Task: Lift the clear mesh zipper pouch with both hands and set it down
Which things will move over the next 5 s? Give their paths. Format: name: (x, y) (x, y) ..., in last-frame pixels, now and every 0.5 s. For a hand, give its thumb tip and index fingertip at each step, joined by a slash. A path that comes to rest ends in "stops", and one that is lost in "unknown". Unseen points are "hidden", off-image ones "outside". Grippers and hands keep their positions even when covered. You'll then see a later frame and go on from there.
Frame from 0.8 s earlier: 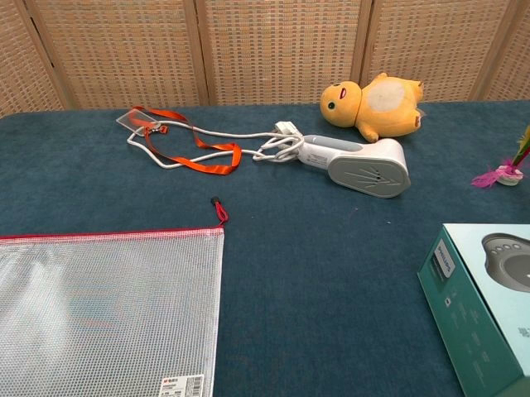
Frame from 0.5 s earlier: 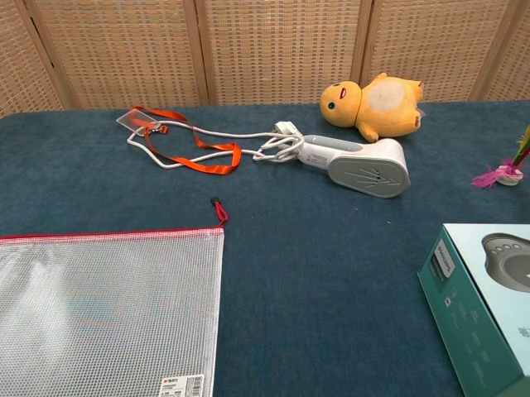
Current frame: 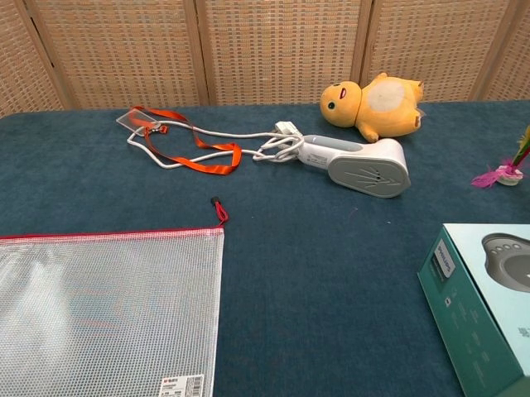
clear mesh zipper pouch: (73, 323) (73, 323) (73, 323) (73, 323) (73, 323) (73, 323) (73, 323) (73, 323) (73, 323) (105, 309) (156, 284)
left robot hand: outside (180, 184)/(200, 169) (196, 198)/(214, 184) (211, 211)/(226, 199) (213, 211)/(226, 202) (215, 211)/(225, 204) (217, 210)/(223, 206) (218, 208)/(222, 205) (221, 199)/(225, 196) (236, 162)/(241, 159) (262, 119)/(267, 115)

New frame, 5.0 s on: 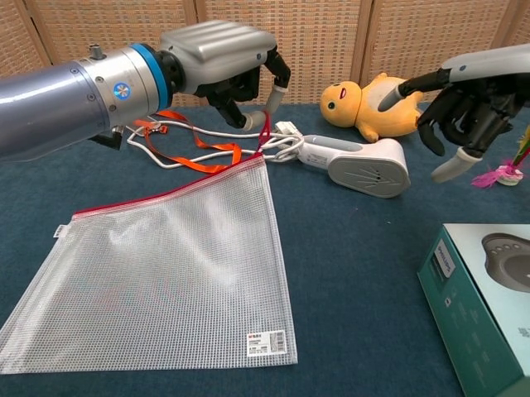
clear mesh zipper pouch: (159, 282) (184, 276) (190, 274) (190, 274) (195, 271) (205, 262) (217, 248) (234, 222) (241, 189) (251, 169) (253, 167)
left robot hand: (263, 117)/(268, 112) (287, 110)/(291, 107) (289, 108)/(293, 104) (290, 109)/(294, 105) (288, 110)/(293, 106) (279, 112)/(283, 108) (249, 114)/(253, 110) (197, 120)/(202, 116) (145, 120)/(149, 115) (104, 119)/(108, 114) (87, 120)/(90, 116)
right robot hand: (434, 177)/(380, 108) (338, 193)/(316, 163) (288, 181)/(290, 157) (281, 177)/(289, 158) (279, 171)/(289, 158) (285, 161)/(291, 156) (289, 143)/(294, 138) (302, 115)/(308, 110) (322, 86)/(328, 81) (338, 67)/(344, 64) (343, 69)/(348, 65)

